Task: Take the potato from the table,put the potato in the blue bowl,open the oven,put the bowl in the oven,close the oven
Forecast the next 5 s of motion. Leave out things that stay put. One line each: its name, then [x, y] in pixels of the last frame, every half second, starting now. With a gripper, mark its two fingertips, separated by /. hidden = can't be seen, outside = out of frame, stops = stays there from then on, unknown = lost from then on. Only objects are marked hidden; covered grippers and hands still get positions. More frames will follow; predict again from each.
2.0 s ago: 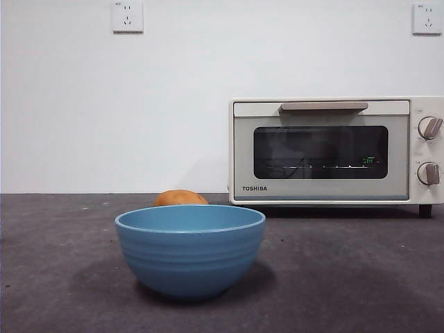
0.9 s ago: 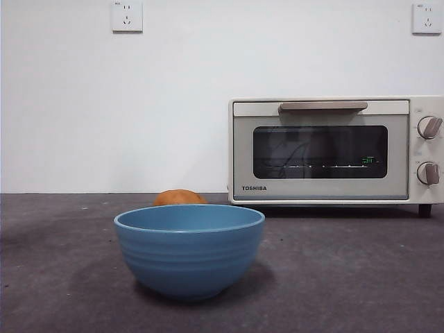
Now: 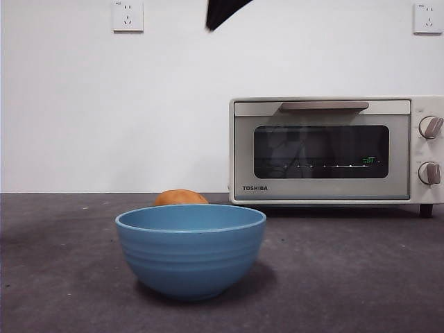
brown potato: [181, 208] [181, 208] [181, 208] [181, 206] [186, 162] [215, 39] [264, 44] [202, 189] [197, 232] [200, 238] [201, 240]
left gripper: outside outside outside outside outside outside outside [7, 2]/[7, 1] [19, 12]/[19, 9] [88, 43]/[90, 40] [190, 60]/[193, 57]
right gripper: [207, 28]/[212, 31] [149, 146]/[200, 145] [136, 180]/[186, 173] [149, 215]/[193, 204] [166, 169]/[202, 160] [189, 41]/[244, 38] [229, 38]/[310, 46] [163, 188]/[243, 196] [139, 176]/[232, 210] [280, 107]/[323, 115] outside

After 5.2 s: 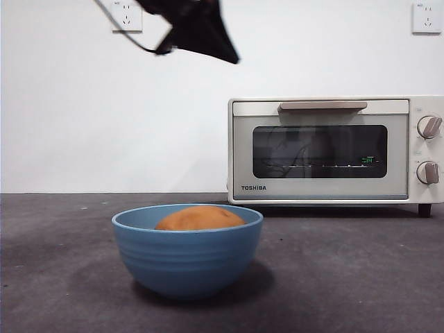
oven door with glass window: [321, 150] [321, 150] [321, 150] [325, 150] [333, 166] [337, 177] [339, 192] [341, 207] stops
left gripper: [236, 62]/[239, 60] [299, 85]/[301, 82] [301, 103]/[304, 101] [321, 107]/[323, 105] [354, 156]/[358, 153] [361, 182]/[365, 179] [356, 191]/[360, 188] [337, 153]/[342, 150] [297, 4]/[302, 3] outside outside

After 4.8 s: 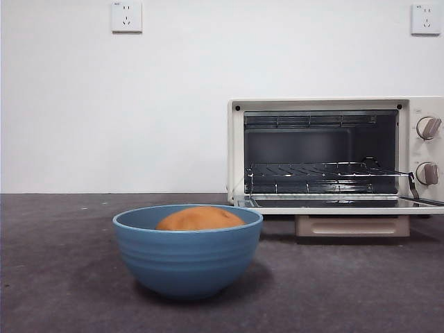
brown potato: [201, 240] [201, 240] [201, 240] [197, 235] [191, 228] hidden [334, 137] [337, 147] hidden hidden hidden
blue bowl: [188, 250] [188, 250] [188, 250] [189, 246] [217, 199] [280, 137] [332, 141] [335, 150] stops
right gripper: outside [244, 127]/[250, 129] [230, 200]/[286, 211] [248, 224]/[275, 228] [270, 194]/[275, 198] [319, 140]/[322, 144] [367, 142]/[371, 146] [366, 154]/[369, 159] [359, 156]/[382, 165] [367, 74]/[391, 83] outside

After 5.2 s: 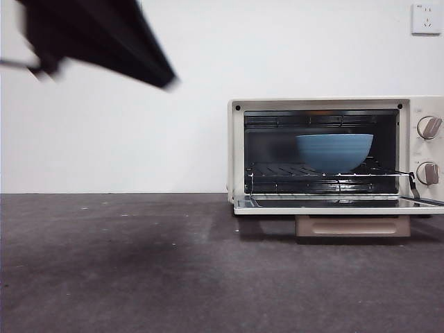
blue bowl: [335, 152] [335, 152] [335, 152] [335, 152] [335, 152] [335, 151] [335, 148] [332, 144] [326, 143] [323, 145] [321, 146]
oven door with glass window: [341, 207] [341, 207] [341, 207] [341, 207] [341, 207] [341, 205] [340, 197] [338, 179] [330, 154] [323, 149] [321, 150]
left gripper: [169, 87]/[175, 80] [218, 178]/[221, 175] [227, 214]/[229, 212] [227, 238]/[230, 236] [235, 231]/[237, 229] [240, 225]/[242, 222] [245, 217]/[248, 215] [253, 197]/[255, 194] [256, 151]/[258, 149] [247, 126]/[248, 124] [246, 76]/[247, 74]

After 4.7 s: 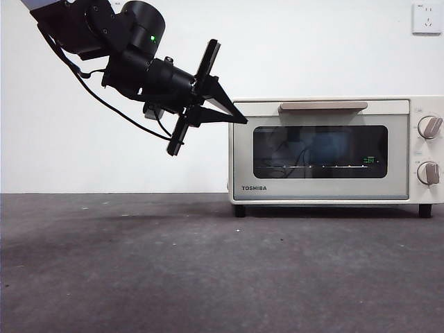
left gripper: [246, 123]/[247, 121] [246, 36]/[247, 34] outside outside outside outside outside outside outside outside outside
right gripper: outside outside outside outside outside outside outside outside outside [390, 51]/[394, 53] [392, 39]/[396, 41]

